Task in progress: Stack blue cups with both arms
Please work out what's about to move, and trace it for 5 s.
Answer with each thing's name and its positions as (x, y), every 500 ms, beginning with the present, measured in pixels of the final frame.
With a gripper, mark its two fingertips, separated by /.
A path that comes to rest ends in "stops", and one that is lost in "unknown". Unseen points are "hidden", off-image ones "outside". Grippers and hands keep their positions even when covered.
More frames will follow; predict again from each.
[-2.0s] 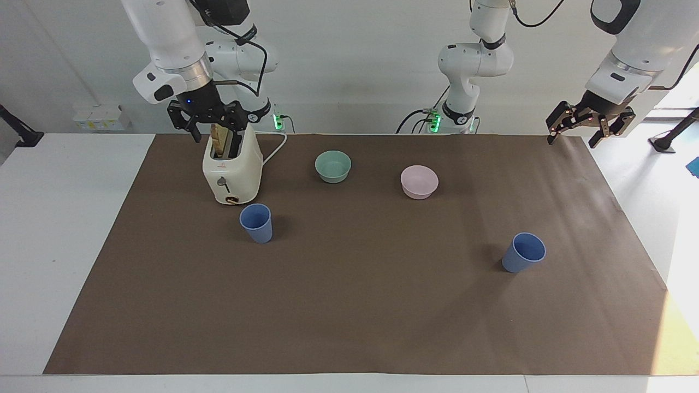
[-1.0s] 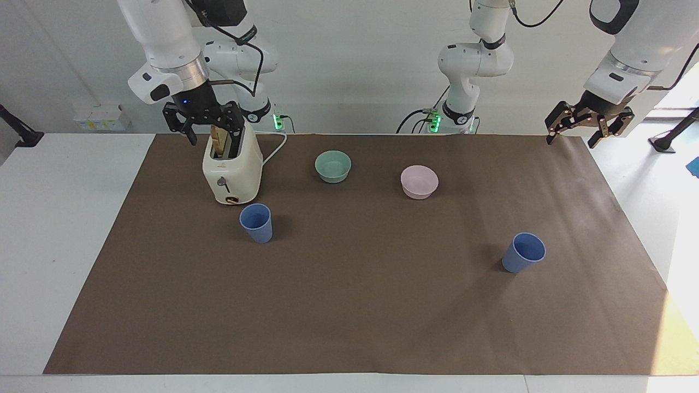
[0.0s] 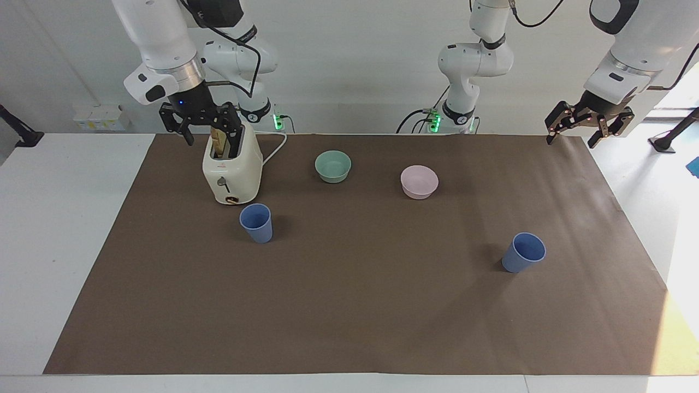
robot's left gripper: (552, 142)/(591, 144) (552, 142)/(591, 144) (552, 142)/(591, 144) (552, 142)/(591, 144) (552, 142)/(591, 144) (552, 142)/(590, 144) (552, 142)/(590, 144) (552, 143)/(591, 145) (556, 146)/(596, 148) (561, 171)/(603, 175) (567, 207)/(606, 211)

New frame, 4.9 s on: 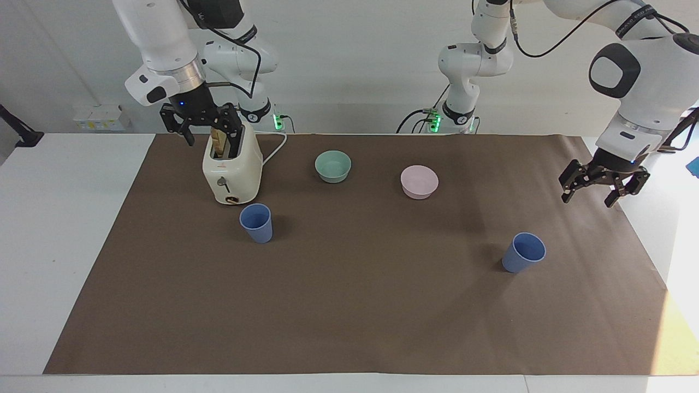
blue cup: (523, 252) (523, 252) (523, 252) (523, 252) (522, 249) (499, 236) (445, 224) (402, 220) (383, 220) stops
robot's left gripper: (568, 200)/(609, 203) (555, 226)/(592, 230) (537, 248)/(570, 251) (534, 251)/(552, 252) (537, 252)/(538, 252) (527, 235)/(529, 235) (458, 226)/(459, 226) (400, 221)/(401, 221) (393, 222)/(394, 222) (385, 220)/(404, 223) (428, 202)/(461, 206)
robot's right gripper: (194, 143)/(232, 143) (194, 143)/(232, 143) (194, 143)/(232, 143) (194, 143)/(232, 143) (194, 143)/(232, 143) (194, 143)/(232, 143) (194, 143)/(232, 143) (194, 144)/(232, 144) (194, 143)/(232, 143) (194, 144)/(232, 144) (198, 162)/(234, 163)

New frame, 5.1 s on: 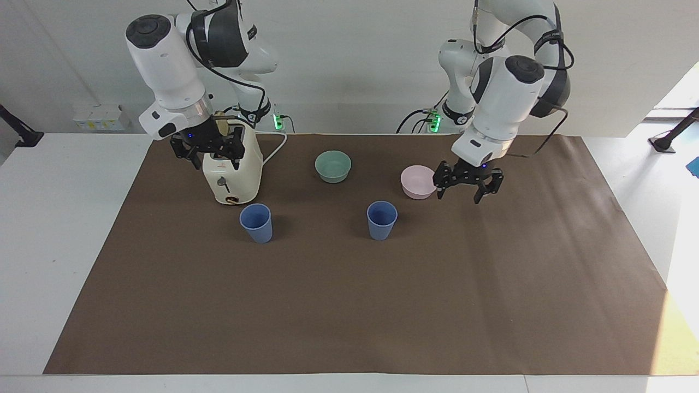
blue cup: (257, 223) (257, 223) (257, 223) (257, 223) (257, 223) (271, 220) (320, 199) (358, 190) (378, 194) (385, 199) (383, 206)
robot's left gripper: (442, 198)/(476, 202) (508, 181)/(547, 185) (547, 159)/(587, 162) (549, 152)/(589, 155) stops
robot's right gripper: (201, 167)/(236, 168) (209, 194)/(242, 195) (214, 212)/(245, 213) (221, 223)/(251, 224) (242, 225)/(248, 225) (256, 222)/(257, 222) (306, 198)/(307, 198) (347, 180)/(349, 180) (362, 194)/(364, 194) (370, 196)/(371, 196) (368, 203)/(370, 203)

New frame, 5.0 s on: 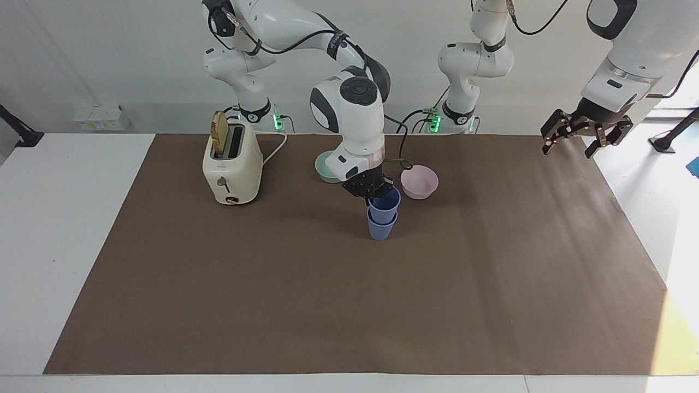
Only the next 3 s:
robot's right gripper: (368, 204)/(370, 204) (364, 210)/(370, 210) (350, 207)/(380, 210) (294, 179)/(330, 183) (233, 142)/(273, 145) (192, 151)/(233, 154) (196, 154)/(235, 156)

